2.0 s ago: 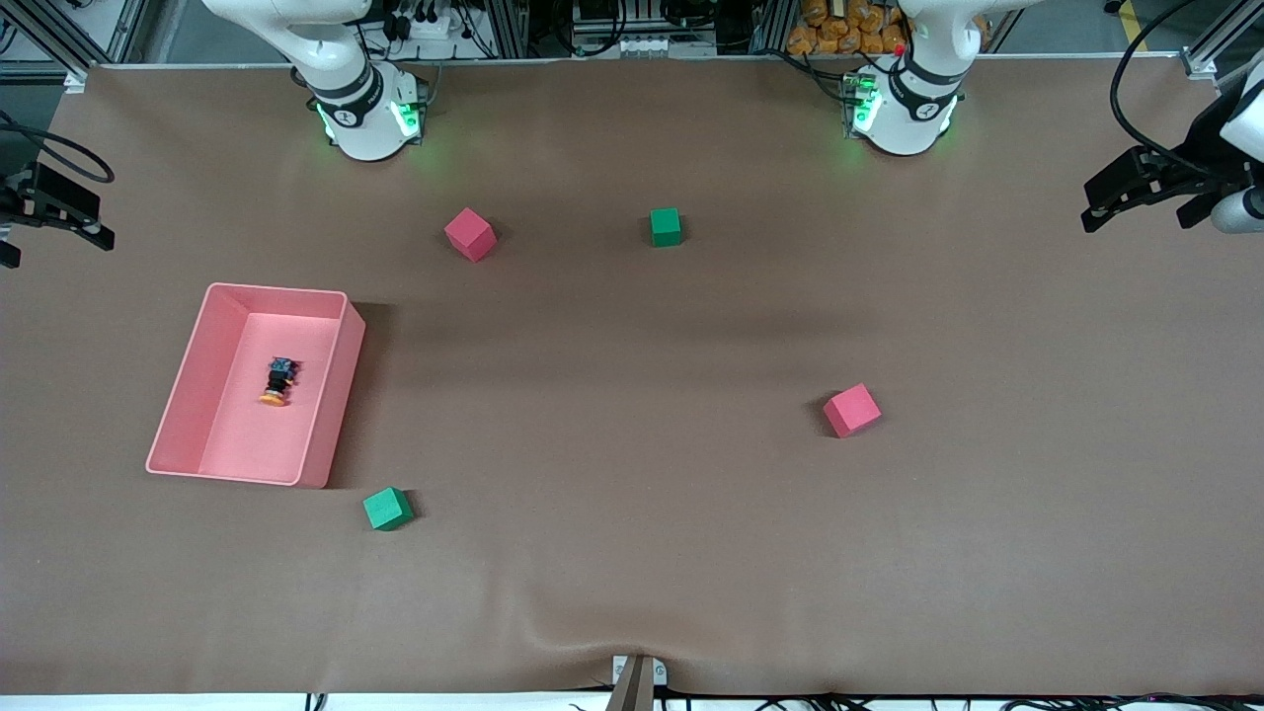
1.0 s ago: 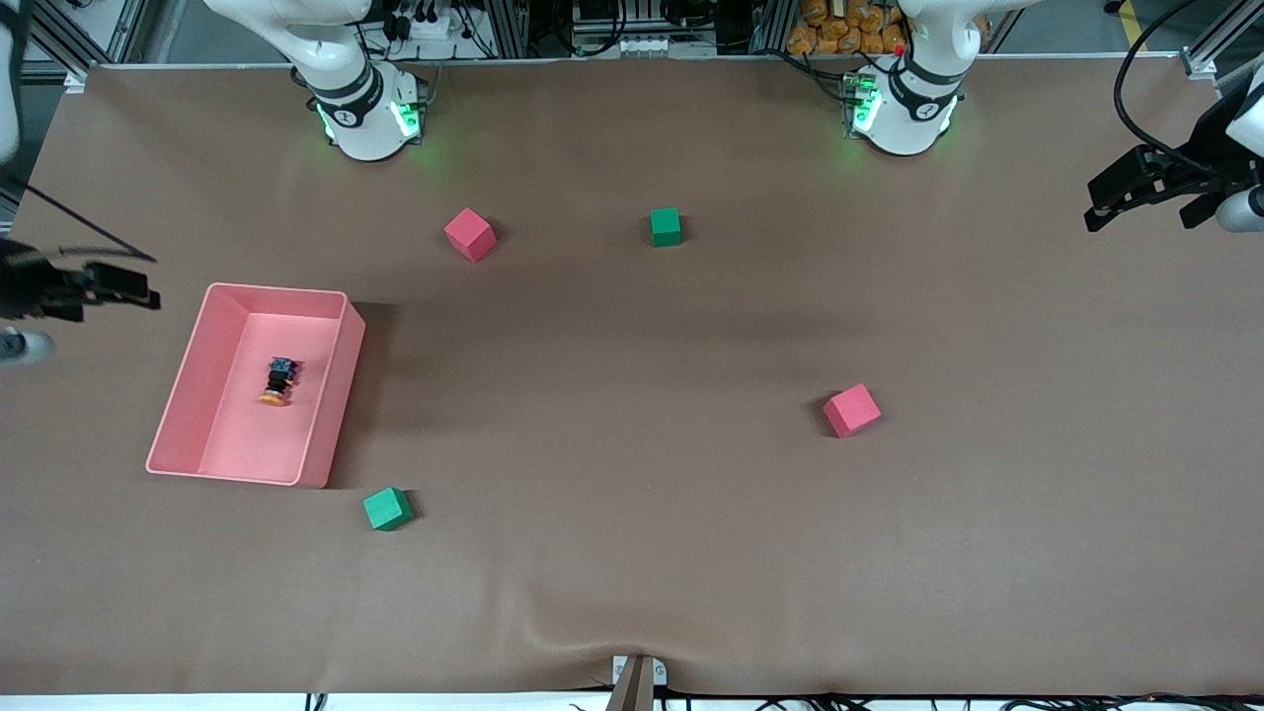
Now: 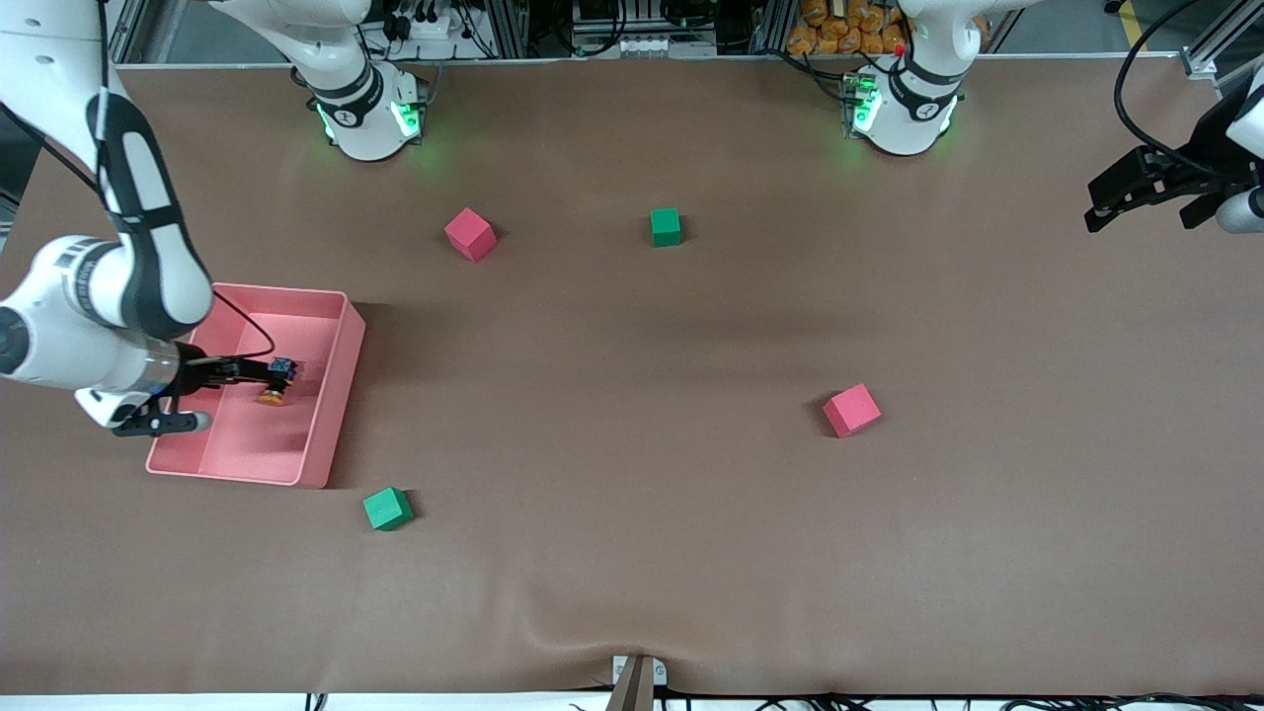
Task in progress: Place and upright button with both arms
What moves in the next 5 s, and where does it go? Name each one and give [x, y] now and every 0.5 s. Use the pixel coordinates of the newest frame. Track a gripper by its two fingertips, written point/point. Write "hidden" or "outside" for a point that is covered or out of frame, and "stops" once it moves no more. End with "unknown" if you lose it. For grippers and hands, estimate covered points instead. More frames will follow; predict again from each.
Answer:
orange-capped push button: [280, 381] [280, 381] [277, 382] [271, 383] [233, 376] [343, 385] [578, 403] [648, 380] [664, 371] stops
robot's left gripper: [1093, 225]/[1181, 220] [1093, 226]/[1182, 220] [1093, 226]/[1182, 221] [1093, 226]/[1181, 221] [1091, 227]/[1179, 222] [1090, 227]/[1178, 222] [1090, 227]/[1177, 222] [1088, 227]/[1175, 222] [1080, 230]/[1167, 225] [1006, 246]/[1088, 250] [874, 270]/[946, 278]
robot's right gripper: [218, 382]/[268, 378] [253, 383]/[300, 379] [273, 382]/[301, 381] [274, 383]/[293, 382] [226, 379]/[246, 377] [347, 386]/[372, 388] [580, 407]/[603, 408] [654, 378]/[675, 378] [641, 381]/[684, 380] [547, 384]/[604, 392] [335, 381]/[392, 409]

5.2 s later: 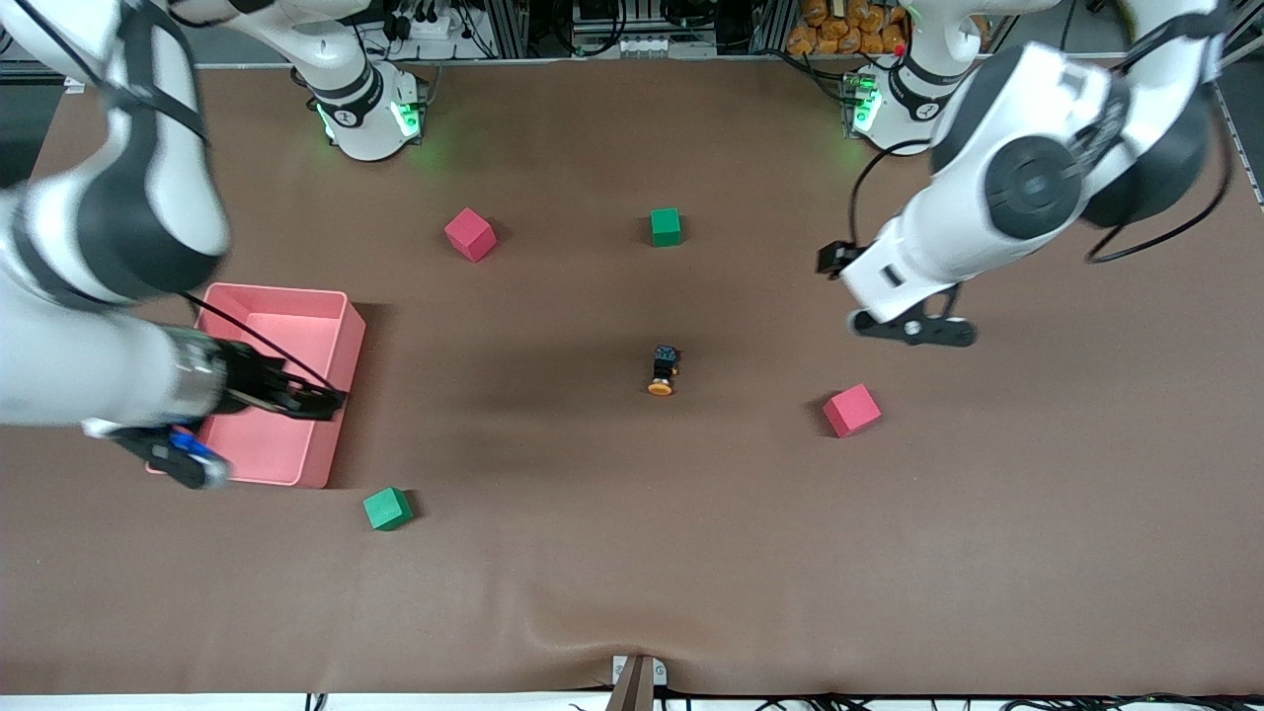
robot's left gripper: [832, 275]/[901, 282] [739, 292]/[801, 304] [663, 324]/[716, 338] [645, 334]/[697, 349] [641, 356]/[690, 369] [646, 358]/[685, 368] [648, 358]/[685, 368] [648, 357]/[684, 366] [654, 356]/[679, 363] [647, 355]/[669, 358] [622, 350]/[646, 347]
robot's right gripper: [283, 367]/[340, 398] [132, 304]/[204, 321] [39, 243]/[113, 260] [55, 222]/[126, 237] [16, 232]/[94, 246] [9, 231]/[96, 235] stops

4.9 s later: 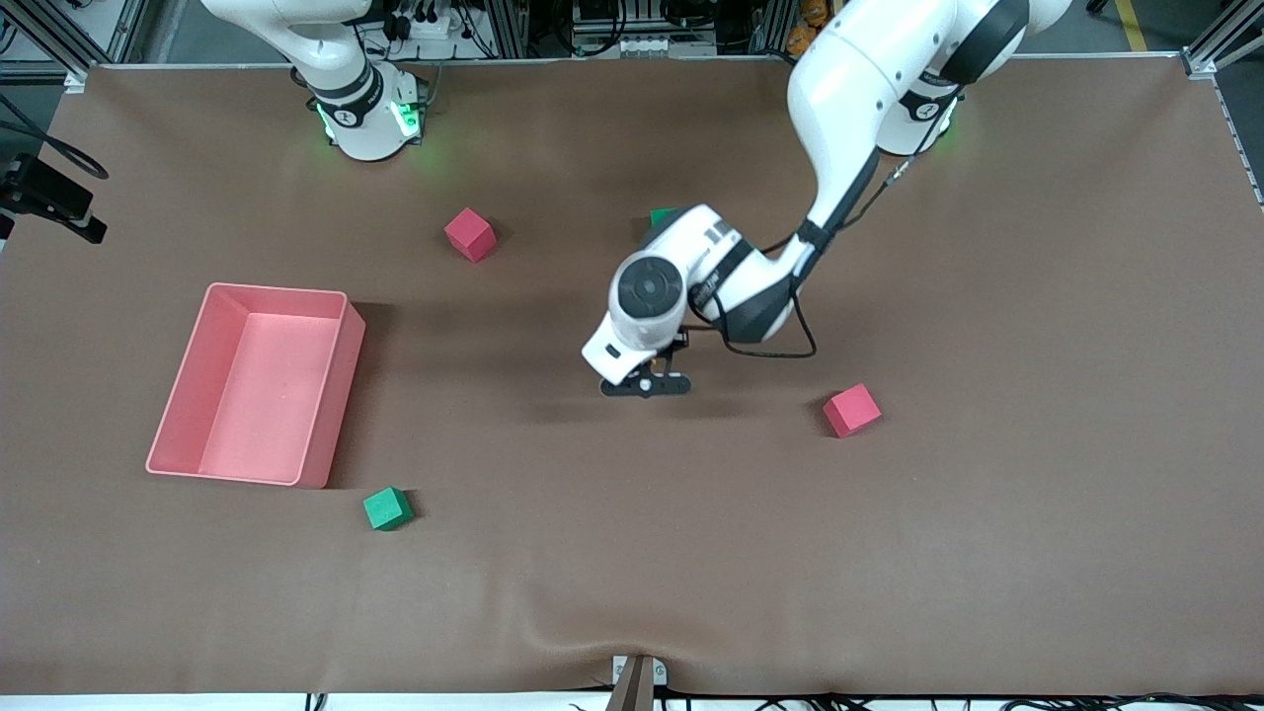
orange-capped push button: [654, 365] [628, 348] [609, 330] [601, 324] [596, 332] [590, 341] [595, 347] stops
robot's left gripper: [627, 352]/[650, 350] [607, 340]/[629, 331] [585, 328]/[605, 316] [588, 325]/[608, 314] [588, 338]/[609, 330] [581, 353]/[602, 348] [586, 357]/[608, 353] [592, 362]/[615, 357] [581, 348]/[619, 337] [549, 273]/[587, 258] [561, 229]/[599, 209]

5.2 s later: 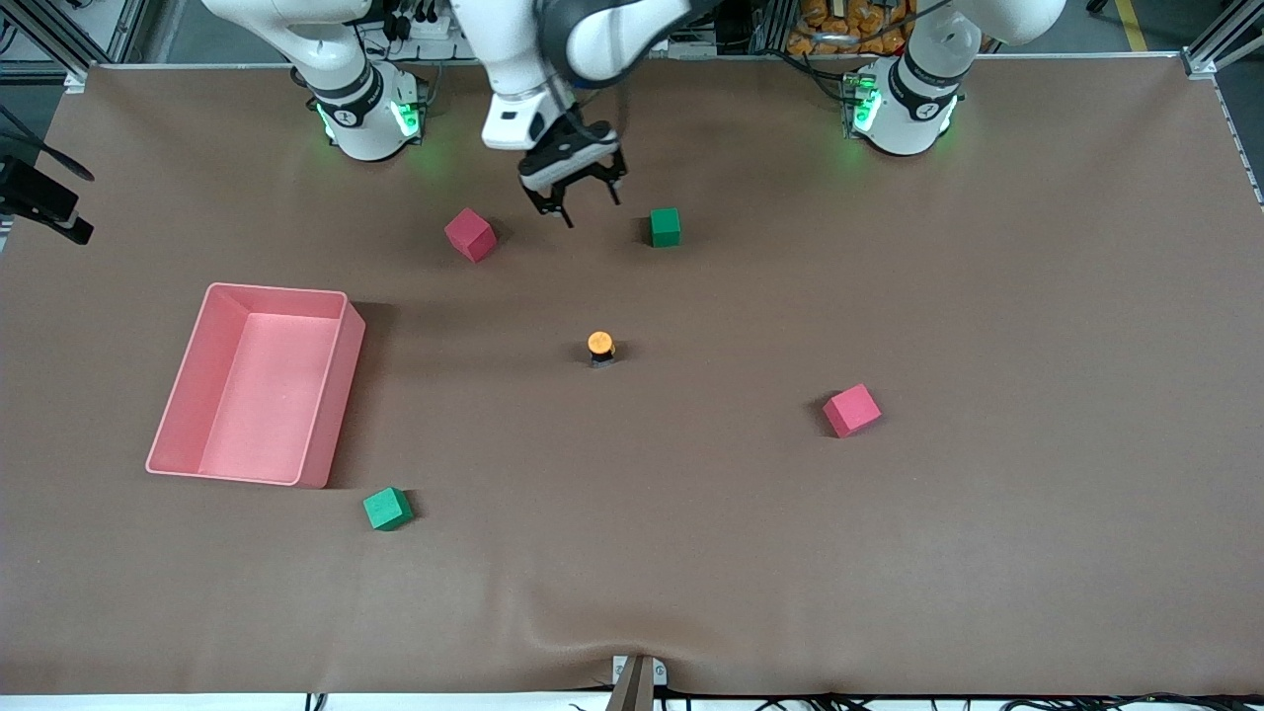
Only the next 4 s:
robot's left gripper: [572, 225]/[615, 203] [664, 217]/[718, 195] [829, 208]/[894, 195] [961, 199]/[1028, 194] [1033, 209]/[1102, 206] [1053, 214]/[1123, 211] [1058, 215]/[1128, 213] [1069, 227]/[1141, 223] [1067, 223]/[1138, 219]

